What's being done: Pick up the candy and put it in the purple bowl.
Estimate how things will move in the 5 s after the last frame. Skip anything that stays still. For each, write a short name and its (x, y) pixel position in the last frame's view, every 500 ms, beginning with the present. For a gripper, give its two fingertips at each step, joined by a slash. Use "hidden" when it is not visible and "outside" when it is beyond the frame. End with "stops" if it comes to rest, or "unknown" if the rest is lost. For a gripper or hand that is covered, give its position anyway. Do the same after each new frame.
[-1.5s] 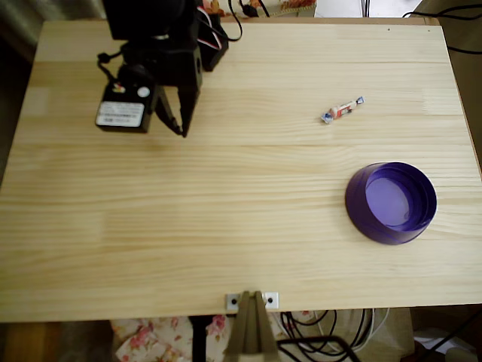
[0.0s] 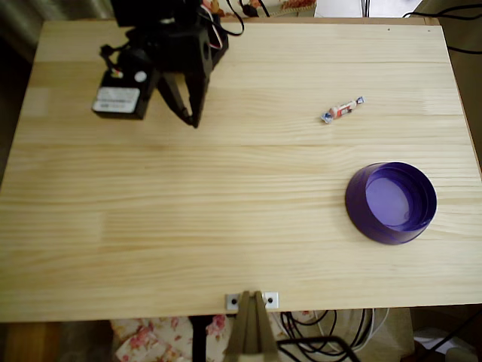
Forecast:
gripper: (194, 125)/(194, 125) (213, 108)/(213, 108) (246, 82)/(246, 82) (277, 68)/(277, 68) (313, 73)/(313, 73) (327, 73)/(327, 73) (336, 79)/(336, 79) (364, 73)/(363, 74) (355, 61)/(355, 61) (354, 66)/(354, 66) (344, 69)/(344, 69)

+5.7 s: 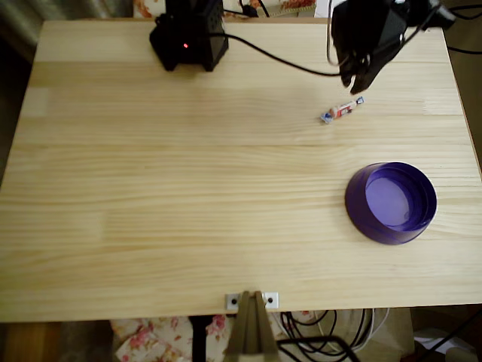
wrapped candy: (343, 110) (343, 110) (343, 110) (343, 110) (340, 110) (341, 107) (364, 104) (396, 126) (418, 160) (409, 177) (412, 183)
gripper: (347, 89)/(351, 94) (348, 96)/(355, 106) (350, 97)/(357, 107) (353, 100)/(359, 110) (347, 102)/(352, 109) (344, 104)/(347, 110) (379, 92)/(381, 98) (407, 119)/(408, 126) (435, 160)/(434, 168) (425, 175)/(424, 183) (435, 176)/(434, 185)

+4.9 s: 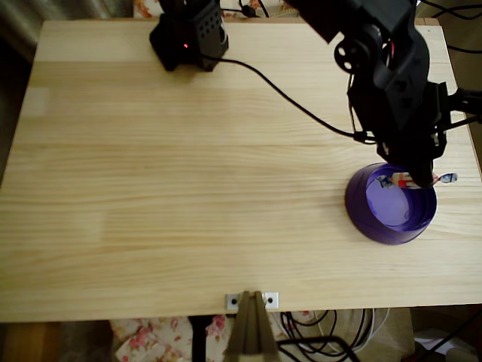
wrapped candy: (416, 180) (395, 193) stops
gripper: (431, 178)/(430, 187) (436, 178)/(435, 189) (416, 170)/(416, 170) (374, 165)/(374, 165) (321, 163)/(321, 163) (243, 182)/(243, 182) (219, 189)/(219, 189) (214, 183)/(214, 183) (200, 172)/(200, 172) (190, 153)/(190, 153) (184, 147)/(184, 147)

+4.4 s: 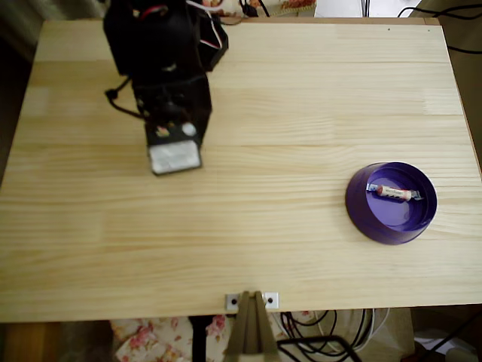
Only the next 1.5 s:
gripper: (194, 159)/(194, 159) (184, 147)/(184, 147) stops

